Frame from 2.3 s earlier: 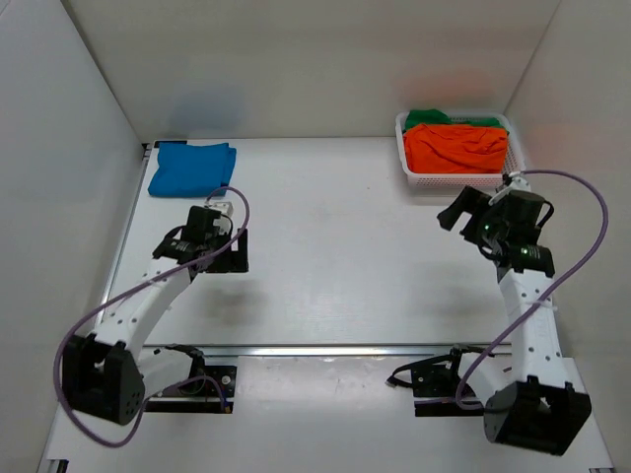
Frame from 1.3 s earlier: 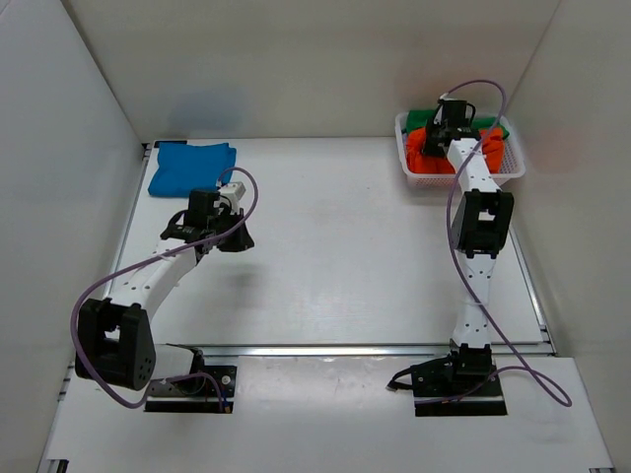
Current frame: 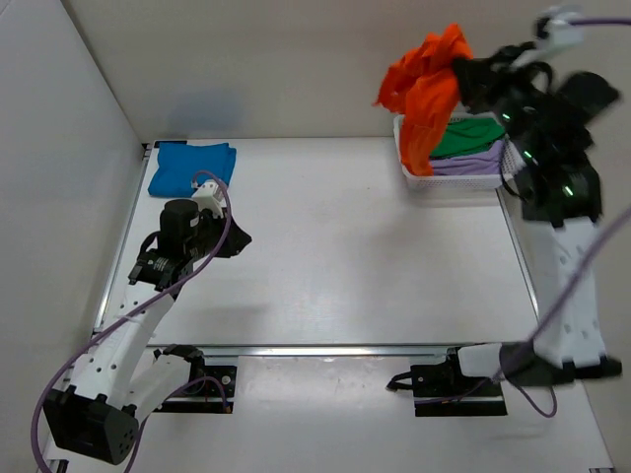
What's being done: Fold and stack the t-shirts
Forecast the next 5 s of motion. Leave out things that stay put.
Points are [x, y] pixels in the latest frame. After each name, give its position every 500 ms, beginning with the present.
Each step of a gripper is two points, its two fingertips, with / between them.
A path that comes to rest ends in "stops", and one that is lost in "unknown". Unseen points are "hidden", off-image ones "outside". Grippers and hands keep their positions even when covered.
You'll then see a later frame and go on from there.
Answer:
orange t-shirt: [424, 94] [383, 247] [358, 272] [349, 281] [349, 281] [325, 283] [305, 286] [305, 286] [299, 230] [292, 186] [287, 221]
robot's left gripper: [249, 237]/[252, 238] [247, 237]/[249, 237] [248, 242]/[259, 242] [259, 266]/[277, 264] [270, 254]/[271, 254] [217, 221]/[217, 221] [216, 240]/[216, 240] [217, 243]/[217, 243] [196, 124]/[196, 124] [140, 96]/[140, 96] [131, 81]/[131, 81]
robot's right gripper: [461, 61]/[462, 61] [401, 91]/[401, 91] [341, 183]/[358, 180] [375, 255]/[388, 254] [386, 270]/[396, 269] [377, 289]/[389, 286] [355, 323]/[366, 317] [366, 332]/[366, 332] [376, 199]/[376, 199] [473, 149]/[473, 149] [466, 130]/[466, 130]

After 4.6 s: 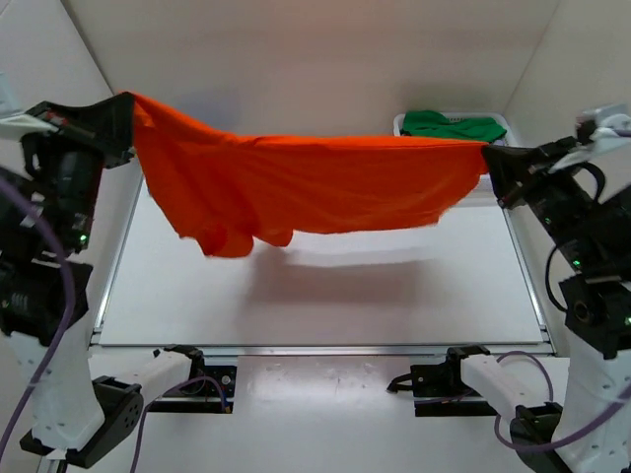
orange t-shirt: [291, 181] [286, 226] [308, 181] [289, 195] [287, 226] [308, 241] [307, 209] stops
robot's left gripper: [125, 92]/[125, 92] [144, 76]/[144, 76] [147, 75]/[147, 75] [118, 94]/[118, 94] [163, 77]/[163, 77] [233, 114]/[234, 114] [208, 147]/[235, 136] [244, 241]/[259, 236] [241, 275]/[258, 266] [237, 289]/[256, 279] [240, 284]/[246, 280]
robot's right gripper: [483, 144]/[483, 144] [458, 128]/[458, 128] [462, 134]/[462, 134] [470, 156]/[470, 156] [444, 131]/[444, 131] [390, 137]/[390, 137] [396, 152]/[413, 150] [416, 218]/[430, 222] [410, 230]/[426, 235] [407, 237]/[425, 243] [412, 240]/[412, 240]

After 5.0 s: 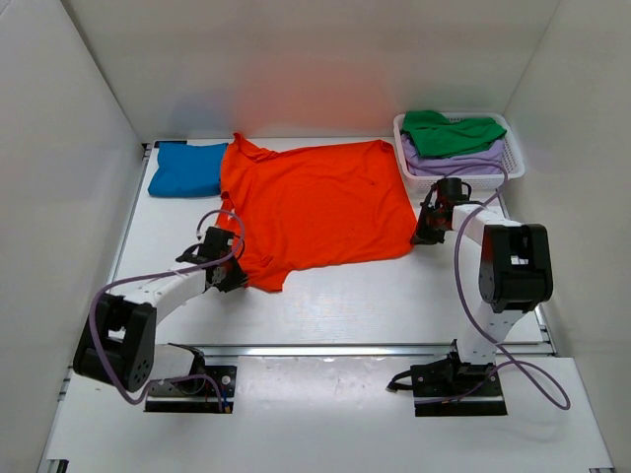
orange t-shirt: [307, 209] [309, 214] [310, 215] [310, 217] [307, 222] [305, 227] [305, 228] [306, 231] [310, 234] [313, 225] [312, 219]
robot's left gripper: [240, 284]/[246, 280] [229, 259]/[229, 259] [227, 261]/[227, 261] [225, 266]/[225, 266] [224, 274]/[224, 274] [222, 286]/[222, 286] [222, 287]/[222, 287] [222, 287]/[222, 287] [221, 286]/[221, 286] [219, 260]/[219, 260] [221, 236]/[221, 236]
robot's right gripper: [412, 240]/[412, 240] [415, 234]/[416, 234] [412, 254]/[424, 257] [417, 266]/[417, 266] [415, 276]/[415, 276] [413, 287]/[428, 291] [408, 272]/[419, 276] [416, 275]/[416, 275] [424, 285]/[424, 285] [423, 261]/[423, 261] [420, 241]/[420, 241]

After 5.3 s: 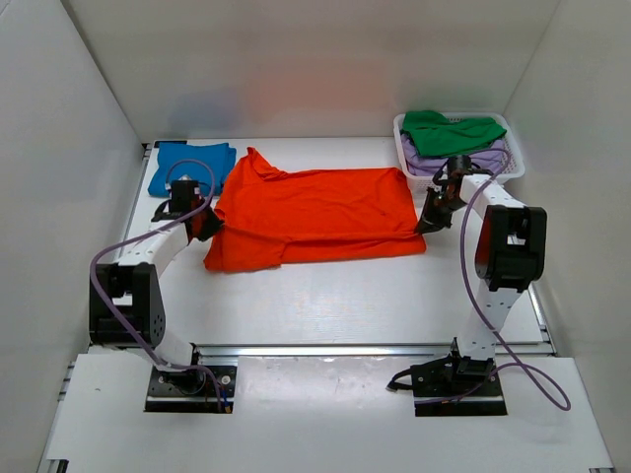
orange t-shirt: [312, 215] [312, 214] [312, 214] [311, 220] [311, 236] [312, 245] stops
robot's left gripper: [221, 226]/[221, 226] [208, 215]/[217, 207] [207, 244]/[221, 234] [228, 259]/[229, 259] [209, 270]/[211, 270] [209, 270]/[216, 269] [202, 279]/[223, 276] [217, 287]/[218, 286] [218, 266]/[218, 266] [220, 241]/[220, 241] [222, 230]/[227, 229]
robot's right gripper: [416, 231]/[416, 231] [413, 219]/[417, 225] [411, 226]/[424, 234] [413, 252]/[413, 252] [424, 285]/[424, 285] [414, 282]/[425, 283] [406, 265]/[416, 266] [409, 263]/[409, 263] [421, 259]/[421, 259] [425, 274]/[425, 274] [425, 274]/[427, 274]

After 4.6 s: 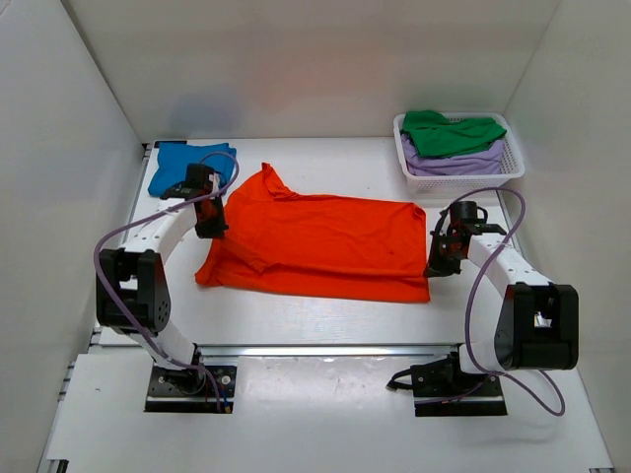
orange t-shirt: [313, 243] [313, 243] [313, 243] [313, 243] [313, 243] [313, 243] [312, 244] [311, 246] [310, 254] [310, 259] [310, 260]
robot's left gripper: [221, 236]/[221, 236] [220, 228]/[229, 227] [226, 182]/[241, 179] [242, 177]/[260, 174] [248, 174]/[256, 172] [252, 173]/[252, 173] [250, 173]/[250, 173] [237, 182]/[237, 182] [225, 214]/[225, 214] [217, 224]/[217, 224] [201, 237]/[213, 234]
robot's right gripper: [425, 273]/[425, 273] [423, 269]/[431, 271] [414, 227]/[432, 231] [410, 216]/[427, 219] [410, 217]/[428, 220] [416, 207]/[417, 207] [416, 204]/[416, 204] [414, 218]/[414, 218] [418, 234]/[418, 234] [423, 244]/[423, 244] [429, 249]/[439, 251]

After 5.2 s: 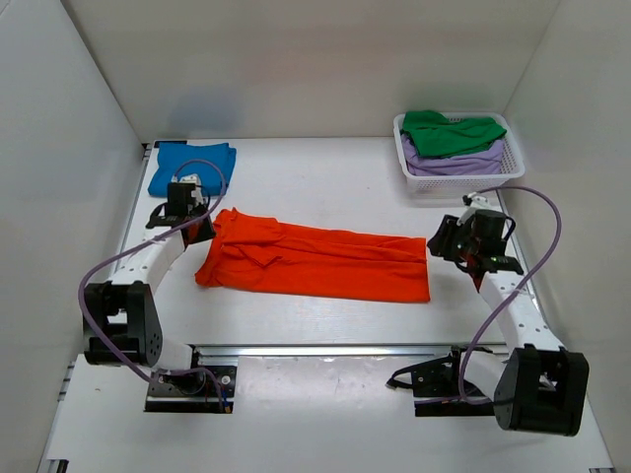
orange t-shirt: [310, 260] [310, 260] [323, 250] [320, 253] [312, 250] [311, 249] [311, 249] [311, 249] [311, 256] [308, 230] [308, 221]
robot's left gripper: [204, 234]/[213, 232] [245, 253]/[253, 251] [280, 194]/[284, 194] [300, 177]/[301, 177] [290, 162]/[297, 159] [288, 235]/[302, 235] [269, 316]/[286, 315] [295, 331]/[295, 331] [285, 340]/[285, 340] [273, 248]/[274, 248] [263, 224]/[273, 218]
robot's right gripper: [429, 243]/[439, 244] [409, 243]/[409, 243] [384, 288]/[384, 288] [346, 322]/[346, 322] [327, 313]/[327, 313] [351, 292]/[367, 294] [356, 327]/[369, 329] [356, 336]/[356, 336] [355, 350]/[355, 350] [337, 262]/[337, 262] [346, 217]/[362, 220]

